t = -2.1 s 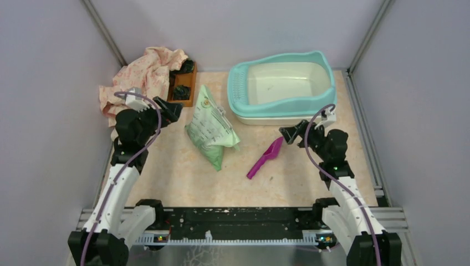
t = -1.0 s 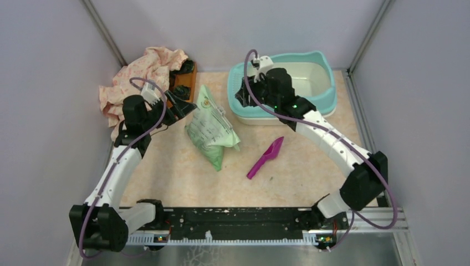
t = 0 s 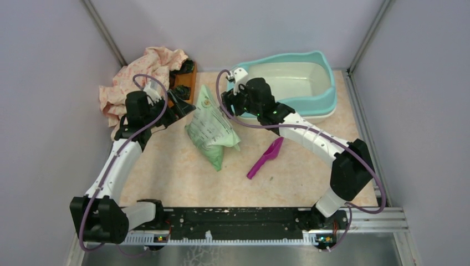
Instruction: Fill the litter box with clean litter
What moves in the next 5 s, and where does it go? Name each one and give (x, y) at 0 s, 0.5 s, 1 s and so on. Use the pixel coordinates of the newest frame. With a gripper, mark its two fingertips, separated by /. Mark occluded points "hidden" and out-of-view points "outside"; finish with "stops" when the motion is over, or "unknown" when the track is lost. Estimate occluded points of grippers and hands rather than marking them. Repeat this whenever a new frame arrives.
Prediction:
white bag clip: (221, 113) (221, 113) (221, 113) (221, 113) (221, 113) hidden hidden (300, 154) stops
robot's right gripper: (220, 107)/(231, 99) (215, 113)/(226, 104) (216, 111)/(222, 106) (215, 111)/(220, 107) (219, 109)/(220, 109) (222, 106)/(223, 105) (268, 113)/(268, 113) (302, 144)/(306, 145) (273, 121)/(289, 124) (236, 128)/(246, 130) (219, 121)/(226, 121)

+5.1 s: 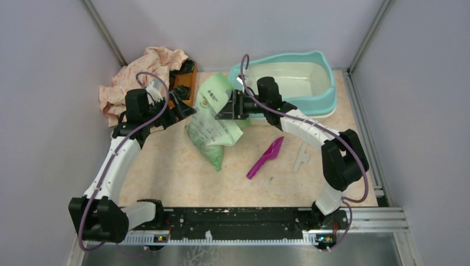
robot's left gripper: (182, 117)/(196, 110) (183, 117)/(196, 110) (179, 118)/(193, 111) (176, 115)/(190, 108) (181, 106)/(193, 99) (182, 107)/(195, 99) stops
robot's right gripper: (215, 118)/(222, 118) (215, 111)/(215, 111) (200, 119)/(200, 119) (197, 121)/(199, 118) (230, 111)/(233, 109) (245, 115)/(246, 115) (239, 119)/(240, 119) (234, 112)/(237, 110) stops

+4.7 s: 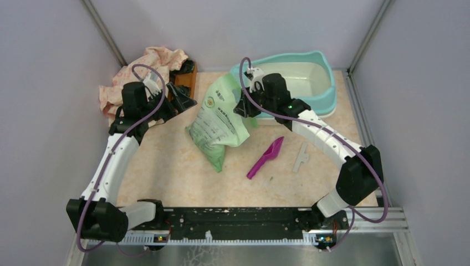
green litter bag: (219, 121) (219, 121) (219, 121) (219, 121) (219, 121) (219, 121) (219, 121) (219, 121) (217, 123) (213, 125) (206, 132)
robot's left gripper: (183, 110)/(196, 102) (183, 110)/(196, 102) (184, 110)/(197, 102) (184, 110)/(197, 103) (184, 110)/(197, 103) (184, 111)/(197, 103) (184, 111)/(197, 103) (184, 110)/(197, 103) (184, 111)/(197, 104) (176, 112)/(190, 105) (169, 115)/(184, 108)
robot's right gripper: (234, 110)/(238, 109) (235, 113)/(239, 112) (236, 112)/(240, 110) (236, 113)/(240, 111) (236, 113)/(240, 111) (235, 115)/(239, 113) (235, 118)/(239, 116) (231, 119)/(235, 118) (224, 122)/(224, 121) (213, 109)/(213, 109) (189, 147)/(189, 147)

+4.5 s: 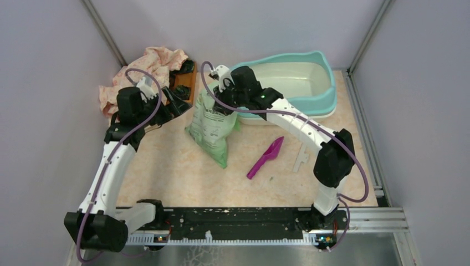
green litter bag: (212, 125) (205, 133) (198, 141) (192, 147) stops
robot's left gripper: (176, 112)/(190, 105) (169, 116)/(184, 109) (164, 124)/(180, 117) (165, 129)/(181, 120) (166, 128)/(181, 119) (165, 126)/(181, 117) stops
robot's right gripper: (212, 109)/(212, 109) (189, 150)/(189, 150) (202, 164)/(202, 163) (202, 166)/(207, 154) (208, 158)/(209, 155) (207, 171)/(207, 168) (205, 172)/(206, 169) (198, 167)/(200, 161) (204, 160)/(207, 154) (204, 162)/(206, 156) (203, 168)/(205, 162)

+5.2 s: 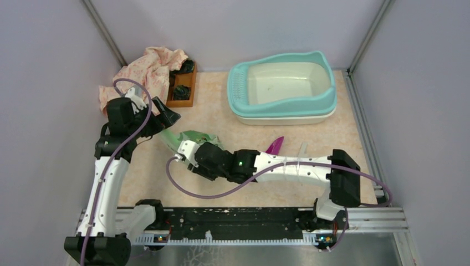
green litter bag: (192, 148) (196, 145) (200, 143) (204, 140) (204, 140) (204, 139) (205, 139) (208, 141) (210, 141) (209, 144) (207, 149)
robot's left gripper: (163, 123)/(179, 115) (159, 126)/(174, 117) (149, 126)/(163, 114) (172, 124)/(178, 112) (183, 131)/(186, 115) (179, 130)/(183, 114) (191, 133)/(200, 120) (194, 135)/(203, 124) (191, 135)/(203, 123) (179, 129)/(191, 117) (171, 128)/(183, 115)
robot's right gripper: (202, 170)/(204, 163) (197, 151)/(204, 139) (201, 157)/(209, 146) (203, 157)/(210, 146) (205, 157)/(212, 147) (207, 160)/(215, 149) (212, 163)/(220, 153) (221, 159)/(230, 149) (239, 150)/(252, 144) (249, 169)/(261, 167) (253, 165)/(266, 165)

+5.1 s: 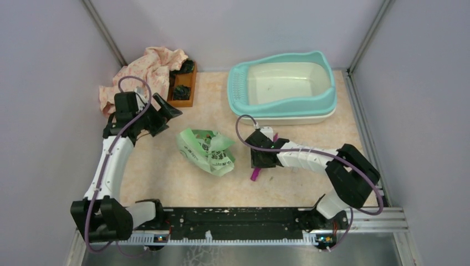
magenta scoop: (265, 156) (254, 153) (236, 147) (218, 141) (206, 136) (205, 139) (207, 129) (209, 119) stops
robot's left gripper: (169, 125)/(181, 112) (169, 113)/(181, 103) (183, 102)/(187, 102) (184, 104)/(186, 111) (189, 111)/(191, 116) (194, 115)/(194, 115) (194, 111)/(194, 111) (194, 100)/(194, 100) (194, 99)/(194, 99) (194, 101)/(194, 101) (196, 102)/(196, 102)
robot's right gripper: (255, 164)/(265, 164) (261, 157)/(265, 156) (229, 150)/(231, 148) (218, 156)/(218, 155) (215, 155)/(215, 154) (213, 157)/(214, 156) (215, 145)/(220, 138) (226, 151)/(241, 130) (226, 143)/(242, 123) (225, 138)/(233, 126) (226, 136)/(232, 127)

